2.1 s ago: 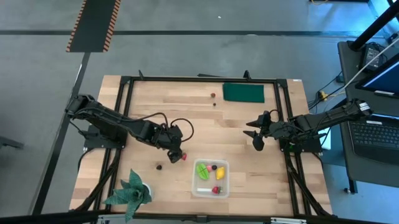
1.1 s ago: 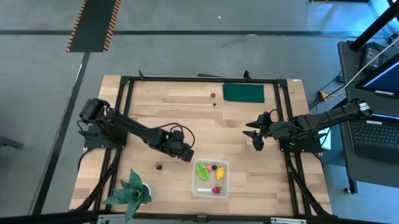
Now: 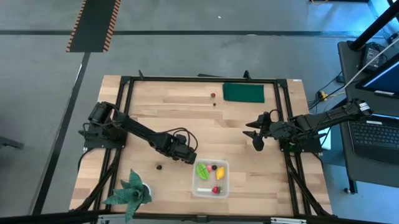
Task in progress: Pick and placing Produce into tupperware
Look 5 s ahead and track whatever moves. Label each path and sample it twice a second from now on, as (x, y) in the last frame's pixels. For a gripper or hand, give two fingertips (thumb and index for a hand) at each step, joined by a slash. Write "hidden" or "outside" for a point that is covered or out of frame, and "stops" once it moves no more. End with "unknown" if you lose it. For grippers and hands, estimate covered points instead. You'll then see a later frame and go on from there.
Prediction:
red strawberry: hidden hidden hidden hidden hidden hidden hidden (210, 171) (209, 172) (212, 182) (212, 181)
robot's left gripper: (178, 155)/(190, 159) (178, 155)/(188, 158) (178, 155)/(186, 158) (178, 155)/(184, 157) (179, 156)/(184, 158) (195, 155)/(199, 157) (206, 162)/(209, 165) (213, 168)/(214, 173) (209, 168)/(211, 173) (209, 167)/(211, 172) (203, 172)/(204, 178)

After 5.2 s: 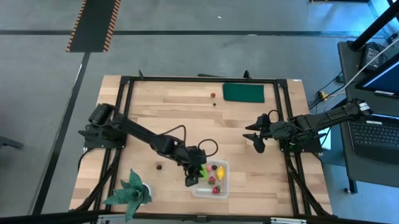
robot's left gripper: (203, 170)/(203, 176) (196, 160)/(197, 167) (191, 158)/(190, 164) (185, 152)/(183, 162) (172, 144)/(171, 157) (170, 141)/(171, 154) (160, 155)/(163, 167) (157, 159)/(160, 171) stops
robot's right gripper: (243, 135)/(245, 129) (243, 135)/(245, 129) (243, 135)/(245, 129) (243, 134)/(246, 128) (244, 126)/(247, 121) stops

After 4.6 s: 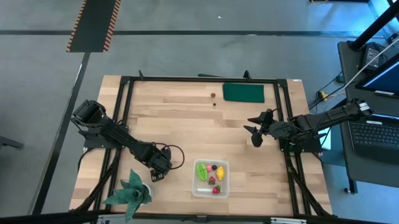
robot's left gripper: (158, 160)/(160, 169) (158, 161)/(160, 168) (159, 163)/(160, 167) (160, 163)/(161, 166) (176, 160)/(177, 163) (202, 154)/(203, 159) (209, 161)/(209, 165) (206, 167)/(207, 172) (208, 168)/(209, 174) (216, 146)/(217, 152) (196, 109)/(197, 116)
robot's right gripper: (244, 126)/(248, 120) (244, 126)/(248, 120) (244, 126)/(247, 120) (244, 126)/(247, 120) (244, 126)/(247, 120) (244, 128)/(247, 122) (244, 128)/(247, 122) (244, 128)/(247, 122) (244, 128)/(247, 123) (240, 126)/(243, 121) (234, 109)/(237, 102)

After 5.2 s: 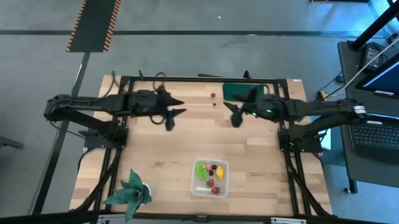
robot's left gripper: (184, 103)/(186, 109) (171, 104)/(173, 109) (170, 104)/(171, 110) (163, 103)/(165, 107) (162, 108)/(164, 112) stops
robot's right gripper: (224, 103)/(229, 96) (215, 94)/(221, 90) (212, 101)/(218, 99) (212, 101)/(218, 99) (213, 103)/(219, 101) (211, 105)/(217, 103) (210, 106)/(216, 103) (211, 105)/(217, 103) stops

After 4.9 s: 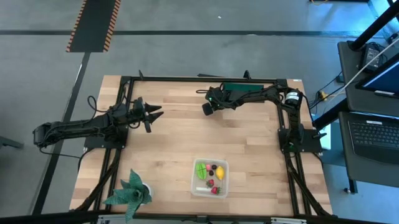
robot's right gripper: (214, 106)/(215, 105) (213, 107)/(214, 106) (208, 106)/(209, 105) (219, 122)/(219, 120) (216, 149)/(215, 147) (208, 169)/(207, 167) (206, 172)/(205, 170) (209, 172)/(207, 168) (206, 152)/(203, 142) (209, 112)/(210, 100) (208, 86)/(213, 73)

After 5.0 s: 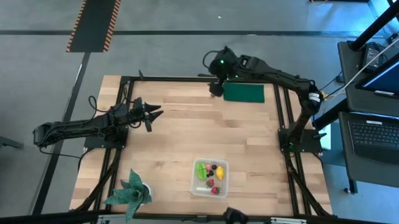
human hand: outside outside outside (234, 223)/(238, 213) (234, 223)/(237, 212) (234, 223)/(237, 210) (234, 222)/(237, 209) (233, 220)/(235, 206) (233, 219)/(233, 204) (233, 217)/(232, 202) (233, 216)/(231, 201)
robot's left gripper: (161, 107)/(163, 111) (159, 103)/(161, 106) (156, 98)/(159, 102) stops
robot's right gripper: (208, 86)/(213, 73) (208, 84)/(216, 72) (205, 88)/(210, 75) (207, 90)/(213, 78) (208, 97)/(215, 87) (209, 100)/(216, 91) (213, 103)/(217, 92) stops

